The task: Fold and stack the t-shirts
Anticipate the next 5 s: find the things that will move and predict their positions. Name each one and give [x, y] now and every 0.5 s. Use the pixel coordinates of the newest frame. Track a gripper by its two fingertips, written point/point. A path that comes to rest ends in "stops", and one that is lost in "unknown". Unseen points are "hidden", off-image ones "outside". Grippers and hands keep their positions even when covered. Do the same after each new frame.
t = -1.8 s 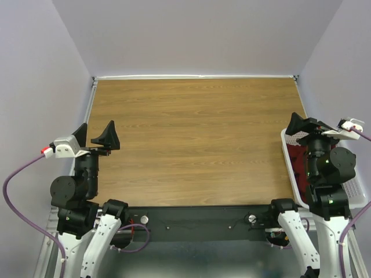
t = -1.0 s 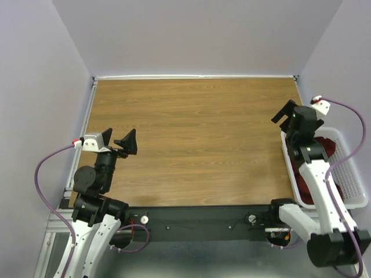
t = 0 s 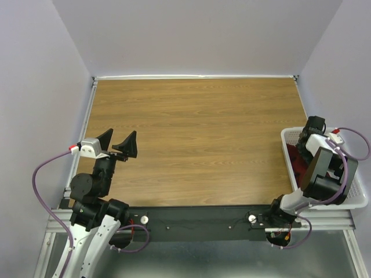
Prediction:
dark red t-shirt: [313, 169] [317, 128] [297, 97] [198, 116] [169, 127] [162, 133] [162, 133] [162, 131] [162, 132] [165, 128] [169, 130]
robot's left gripper: [113, 128]/[134, 130] [116, 127]/[138, 129] [120, 126]/[141, 128] [121, 126]/[142, 128] [124, 126]/[144, 128] [128, 138]/[146, 133] [131, 150]/[146, 142] [132, 144]/[146, 135] [132, 147]/[145, 138] [131, 148]/[144, 139] [132, 150]/[145, 141]
robot's right gripper: [305, 155]/[311, 165] [327, 136]/[327, 136] [303, 58]/[303, 58] [195, 73]/[208, 71] [205, 130]/[219, 127] [193, 137]/[203, 135] [199, 117]/[208, 118] [192, 108]/[198, 114] [189, 100]/[193, 105] [192, 83]/[192, 83] [214, 123]/[214, 123]

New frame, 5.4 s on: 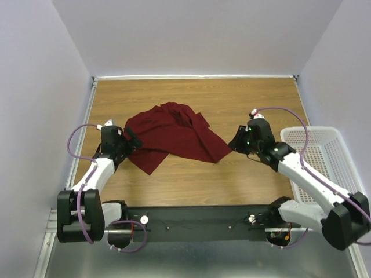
dark red t-shirt: [173, 136] [173, 136] [175, 133] [176, 130] [178, 126] [181, 124] [181, 124] [181, 124] [181, 124] [179, 126] [178, 126]
robot's left gripper: [127, 151]/[141, 142] [124, 149]/[139, 141] [130, 151]/[140, 145] [129, 141]/[138, 136] [131, 120]/[143, 117] [131, 146]/[146, 143] [137, 152]/[149, 148] [139, 150]/[148, 147] [141, 149]/[147, 148] [142, 148]/[142, 148] [125, 135]/[125, 135]
robot's right gripper: [230, 144]/[234, 145] [221, 145]/[225, 146] [233, 141]/[233, 141] [243, 140]/[243, 141] [245, 141]/[246, 141] [238, 141]/[243, 143] [236, 139]/[246, 142] [236, 140]/[246, 142] [237, 139]/[247, 142] [237, 140]/[247, 142] [242, 144]/[251, 147]

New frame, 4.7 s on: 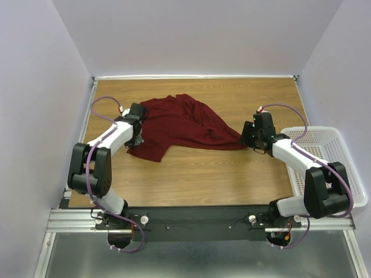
dark red t-shirt: [178, 127] [178, 126] [178, 126] [180, 119] [182, 113] [177, 93] [171, 78] [184, 128] [191, 156] [194, 151] [196, 150]
robot's left gripper: [131, 146]/[131, 146] [126, 136]/[126, 136] [128, 133]/[128, 133] [129, 133]/[129, 133] [122, 124]/[122, 124] [77, 39]/[77, 39] outside [64, 55]/[64, 55] [125, 103]/[125, 103] [133, 89]/[133, 89] [137, 101]/[137, 101]
robot's right gripper: [240, 140]/[250, 143] [242, 146]/[252, 149] [244, 146]/[251, 150] [243, 144]/[246, 147] [244, 136]/[244, 136] [270, 40]/[270, 40] [333, 38]/[333, 38] [288, 72]/[288, 72] [256, 114]/[256, 114] [256, 102]/[256, 102] [259, 101]/[259, 101]

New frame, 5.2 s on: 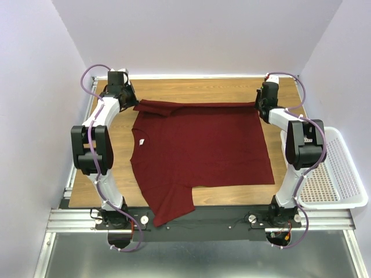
dark red t-shirt: [196, 151] [197, 154] [197, 156] [197, 157] stops
robot's left gripper: [137, 102]/[137, 102] [137, 117]/[137, 117] [138, 122]/[138, 122] [139, 127]/[139, 127] [140, 129]/[140, 129] [147, 137]/[147, 137] [151, 135]/[151, 135] [157, 142]/[157, 142] [157, 139]/[157, 139] [157, 138]/[157, 138] [156, 142]/[156, 142]
robot's right gripper: [261, 102]/[261, 102] [263, 106]/[263, 106] [263, 116]/[263, 116] [263, 124]/[263, 124] [265, 127]/[265, 127] [262, 128]/[268, 130] [260, 120]/[270, 123] [247, 120]/[258, 122] [219, 124]/[228, 123] [217, 127]/[226, 126] [217, 127]/[226, 126]

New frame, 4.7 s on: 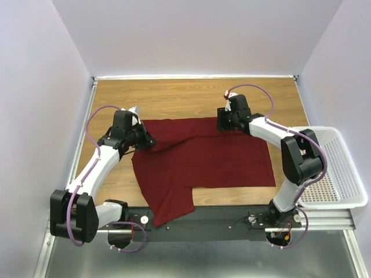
robot's left gripper: [157, 141]/[157, 141] [156, 141]/[156, 141] [158, 113]/[158, 113] [159, 113]/[159, 113] [159, 112]/[159, 112] [159, 113]/[159, 113] [156, 116]/[156, 116] [151, 138]/[151, 138] [151, 156]/[151, 156] [153, 160]/[153, 160] [149, 159]/[156, 156]
robot's right gripper: [217, 127]/[226, 126] [216, 128]/[225, 127] [196, 132]/[203, 129] [172, 139]/[177, 134] [170, 139]/[173, 136] [172, 137]/[172, 137] [174, 133]/[174, 133] [181, 149]/[181, 149] [185, 153]/[185, 153] [187, 154]/[187, 154] [188, 157]/[191, 152]

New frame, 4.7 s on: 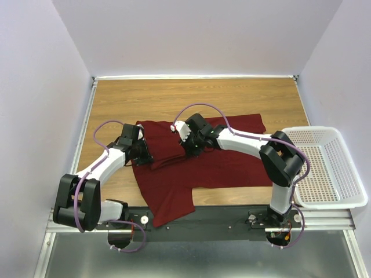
dark red t-shirt: [197, 160] [197, 160] [197, 160] [197, 160] [194, 157] [192, 152] [190, 143] stops
robot's left gripper: [153, 160]/[153, 160] [149, 156]/[157, 153] [147, 135]/[149, 134] [139, 127]/[139, 127] [134, 126]/[134, 126] [132, 119]/[132, 119] [129, 108]/[129, 108] [108, 107]/[118, 102] [110, 127]/[124, 121] [112, 126]/[126, 120] [113, 126]/[127, 120]
robot's right gripper: [187, 154]/[187, 154] [190, 153]/[194, 147] [197, 142]/[203, 138] [238, 115]/[245, 116] [251, 118]/[257, 121] [250, 111]/[255, 114] [247, 106]/[253, 109] [205, 115]/[210, 117] [185, 134]/[188, 136] [180, 136]/[182, 137] [182, 136]/[182, 136]

